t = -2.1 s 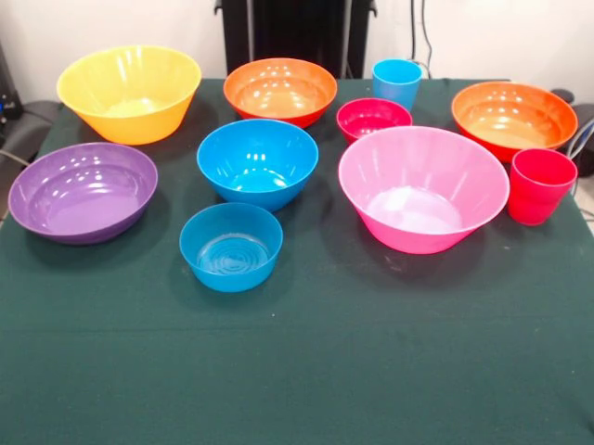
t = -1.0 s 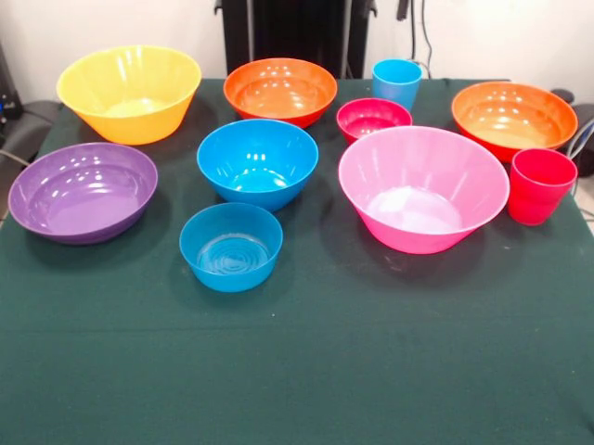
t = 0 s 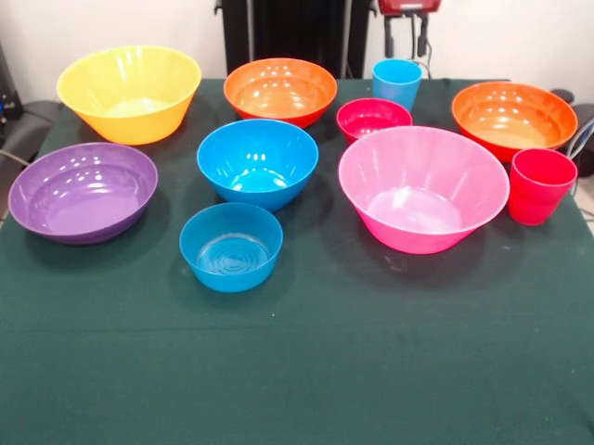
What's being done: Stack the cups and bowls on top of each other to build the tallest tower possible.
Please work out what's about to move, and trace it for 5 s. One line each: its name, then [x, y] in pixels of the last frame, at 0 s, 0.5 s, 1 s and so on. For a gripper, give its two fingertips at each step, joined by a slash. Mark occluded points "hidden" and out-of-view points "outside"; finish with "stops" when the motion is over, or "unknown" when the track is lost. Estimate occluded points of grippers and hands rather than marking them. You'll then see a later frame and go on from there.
gripper: [421, 55]/[397, 56] [424, 72]/[400, 72] [418, 69]/[395, 68] [407, 32]/[385, 29] outside outside [400, 21]/[376, 16] [398, 43]/[375, 37] [390, 55]/[367, 49] [387, 64]/[365, 58] [391, 71]/[368, 65]

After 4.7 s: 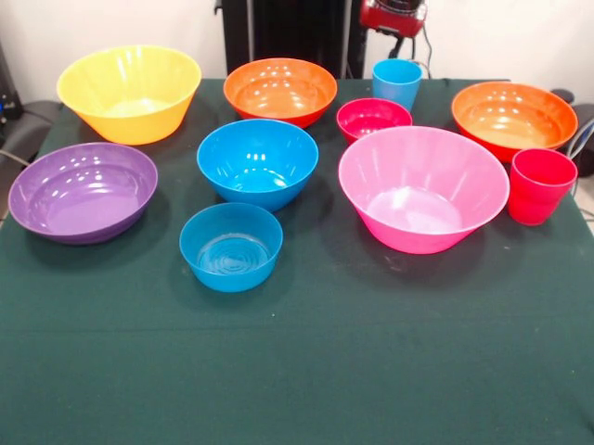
gripper: [388, 66]/[365, 60] [392, 72]/[369, 67] [396, 70]/[372, 64] [395, 42]/[370, 34] [425, 41]/[397, 34] [474, 87]/[442, 81] [482, 122]/[450, 116] [457, 125]/[426, 118] [460, 109]/[426, 103] [476, 100]/[441, 96] [457, 99]/[424, 95]

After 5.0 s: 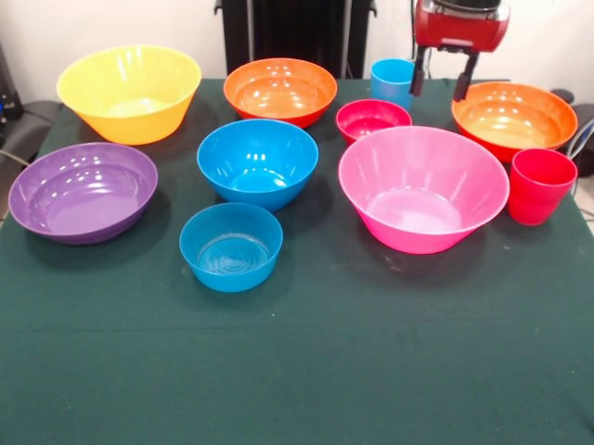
small red bowl: [373, 125] [373, 125] [373, 125] [373, 125] [373, 125] [370, 126] [356, 125] [354, 125] [357, 124] [374, 125] [385, 125]
large pink bowl: [423, 188] [423, 188] [423, 188] [423, 188] [423, 188] [423, 188] [423, 188] [423, 188] [423, 188] [425, 191] [433, 202]
gripper: [457, 99]/[424, 95] [427, 108]/[398, 105] [419, 119]/[393, 117] [404, 123]/[379, 121] [400, 124]/[375, 122] [398, 125]/[373, 123] [383, 124]/[382, 124] [384, 125]/[383, 125] [387, 124]/[386, 124] [408, 127]/[408, 127] [422, 128]/[422, 128]

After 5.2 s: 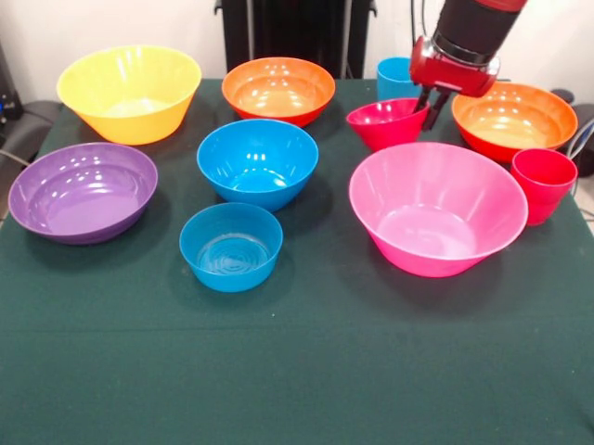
small red bowl: [388, 124] [383, 112] [381, 103] [375, 88] [334, 91] [301, 135] [314, 212] [331, 260] [330, 281] [322, 291] [316, 296]
gripper: [424, 127]/[424, 127] [420, 116]/[420, 116] [418, 108]/[418, 108] [418, 94]/[418, 94] [380, 101]/[380, 101] [343, 143]/[343, 143] [352, 220]/[352, 220] [369, 276]/[369, 276] [368, 299]/[368, 299] [361, 308]/[361, 308] [358, 311]/[358, 311]

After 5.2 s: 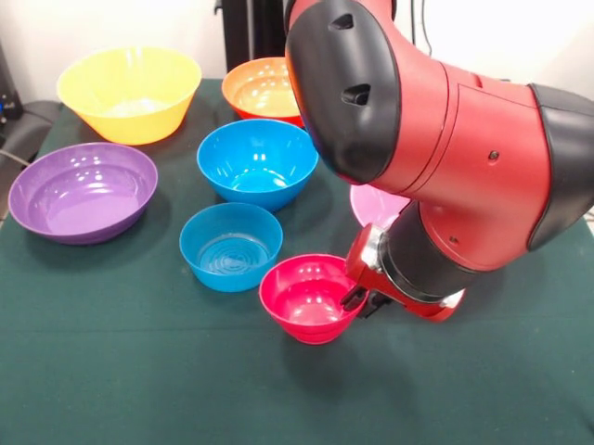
small red bowl: [314, 298] [301, 293] [305, 287] [329, 282] [342, 305] [350, 312] [349, 312] [350, 314] [352, 319] stops
gripper: [355, 313]/[355, 313] [339, 309]/[339, 309] [343, 302]/[343, 302] [368, 298]/[368, 298] [384, 330]/[384, 330] [386, 343]/[386, 343] [387, 361]/[355, 339] [383, 368]/[351, 346] [413, 384]/[380, 361] [415, 370]/[382, 345] [374, 334]/[341, 306]

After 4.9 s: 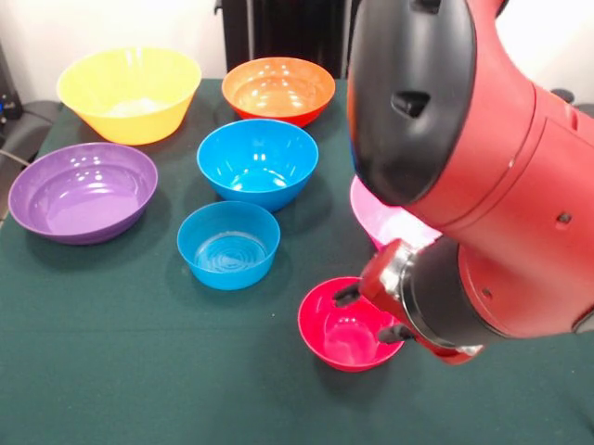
gripper: [383, 340]/[350, 314] [350, 320]/[318, 292] [337, 292]/[306, 265] [356, 238]/[325, 212] [308, 170]/[274, 145] [224, 168]/[189, 144] [223, 204]/[189, 185] [256, 225]/[222, 210] [271, 229]/[237, 216] [271, 249]/[238, 237] [258, 264]/[223, 253]

